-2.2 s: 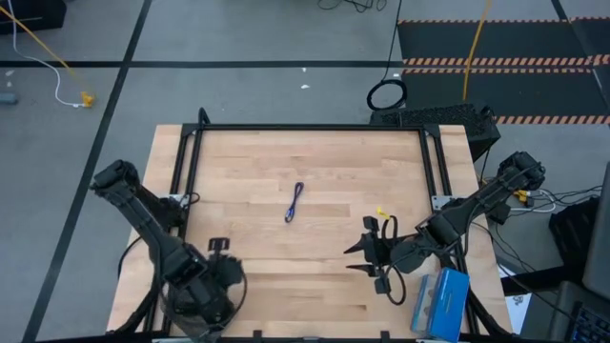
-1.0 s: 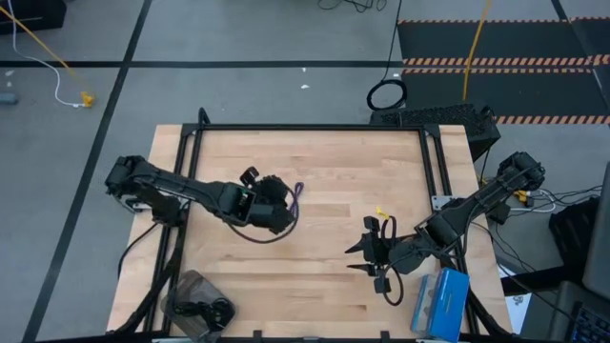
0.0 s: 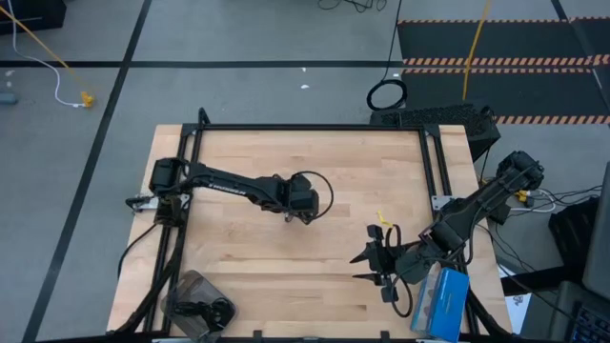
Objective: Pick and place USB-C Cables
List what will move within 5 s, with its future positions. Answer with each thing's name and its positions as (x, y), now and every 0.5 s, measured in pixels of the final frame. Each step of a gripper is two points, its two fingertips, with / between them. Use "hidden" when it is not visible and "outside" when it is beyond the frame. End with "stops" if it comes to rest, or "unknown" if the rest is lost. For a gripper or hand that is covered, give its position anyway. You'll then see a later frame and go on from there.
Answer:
coiled blue USB-C cable: (295, 202) (295, 202) (295, 202) (293, 203) (290, 206) (293, 217) (285, 229) (260, 237) (237, 245) (220, 258) (206, 276)
robot's left gripper: (297, 192)/(303, 199) (292, 193)/(298, 199) (292, 195)/(299, 201) (297, 198)/(298, 199) (297, 204)/(298, 206) (298, 214)/(299, 216) (289, 233)/(289, 235) (259, 233)/(259, 236) (237, 240)/(236, 243) (222, 257)/(221, 260) (203, 275)/(201, 278)

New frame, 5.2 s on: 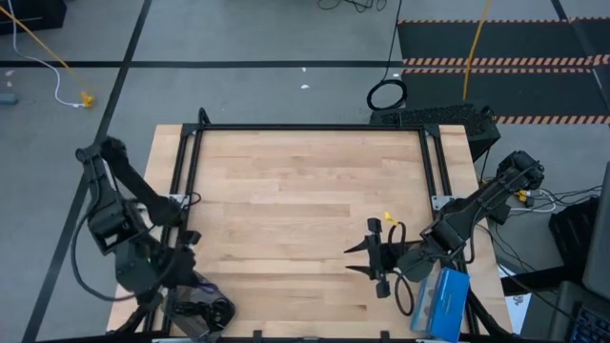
coiled blue USB-C cable: (201, 283) (205, 293) (208, 303) (211, 309) hidden (212, 295) stops
robot's left gripper: (199, 284)/(197, 287) (196, 306)/(194, 309) (203, 311)/(201, 314) (205, 310)/(203, 314) (203, 302)/(199, 312) (223, 277)/(221, 282) (251, 244)/(250, 245) (277, 222)/(277, 223) (284, 201)/(284, 202) (288, 192)/(288, 192) (287, 195)/(287, 196)
robot's right gripper: (345, 267)/(344, 254) (345, 267)/(344, 254) (345, 266)/(344, 253) (345, 266)/(344, 253) (345, 266)/(344, 253) (343, 261)/(342, 248) (343, 251)/(343, 244) (351, 240)/(351, 239) (358, 224)/(358, 224) (366, 223)/(366, 223) (370, 225)/(370, 225)

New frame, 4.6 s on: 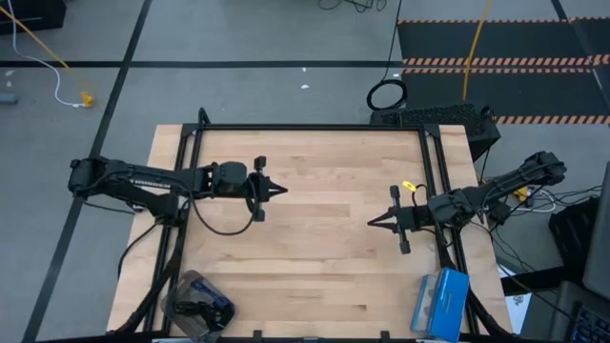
robot's left gripper: (288, 190)/(288, 191) (285, 197)/(285, 197) (280, 202)/(280, 202) (277, 200)/(277, 200) (275, 197)/(275, 197) (271, 196)/(270, 197) (268, 196)/(268, 197) (266, 194)/(266, 195) (261, 195)/(261, 196) (255, 196)/(255, 196) (252, 196)/(252, 196)
robot's right gripper: (367, 223)/(367, 223) (370, 225)/(370, 225) (368, 221)/(368, 221) (369, 218)/(369, 218) (374, 217)/(374, 217) (378, 215)/(378, 215) (380, 208)/(380, 208) (383, 202)/(383, 202) stops

